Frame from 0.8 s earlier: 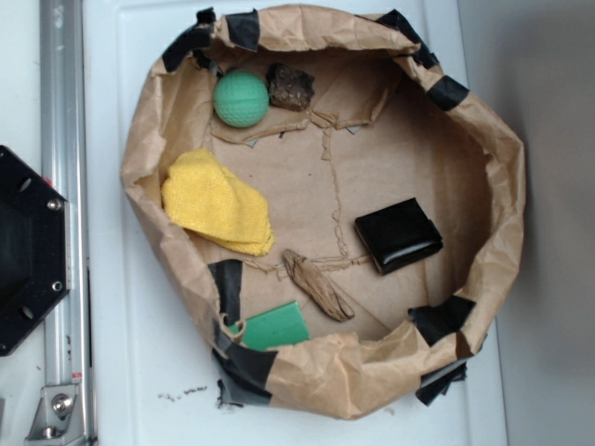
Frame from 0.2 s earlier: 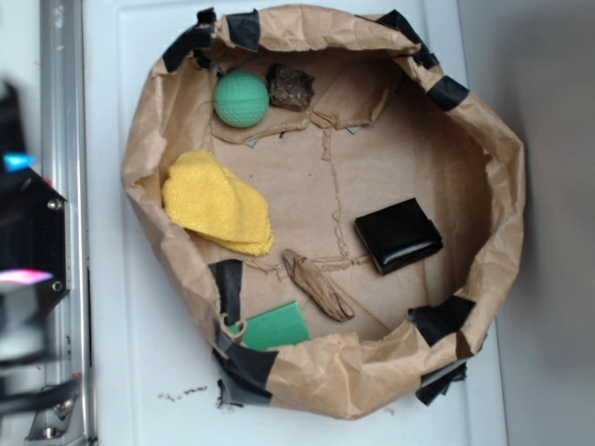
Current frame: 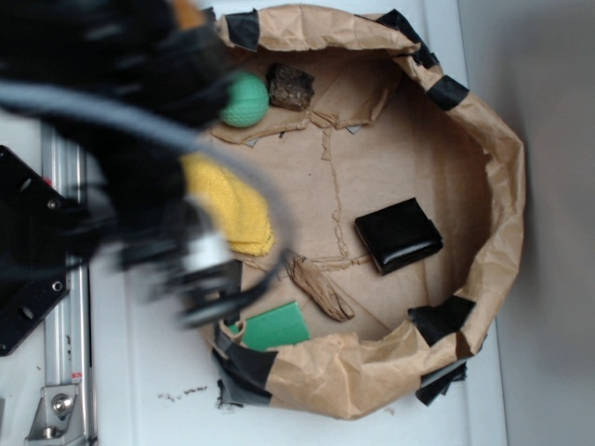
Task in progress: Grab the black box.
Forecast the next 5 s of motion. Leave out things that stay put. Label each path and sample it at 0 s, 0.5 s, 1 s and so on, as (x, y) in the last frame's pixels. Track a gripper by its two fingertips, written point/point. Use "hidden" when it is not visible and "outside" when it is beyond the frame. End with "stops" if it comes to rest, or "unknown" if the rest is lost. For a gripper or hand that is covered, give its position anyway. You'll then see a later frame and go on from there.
black wallet-like box: (398, 236) (398, 236) hidden hidden (403, 208) (403, 208) (403, 208) (403, 208) (403, 208) (406, 210) (411, 216)
robot's right gripper: (182, 132)/(217, 248) (330, 187)/(381, 261) (376, 190)/(413, 260) (394, 194)/(424, 258) (289, 219)/(305, 265) (231, 179)/(275, 263) (316, 166)/(383, 226) (356, 164)/(424, 217) (356, 161)/(424, 212) (359, 168)/(425, 209) (389, 172)/(451, 216)

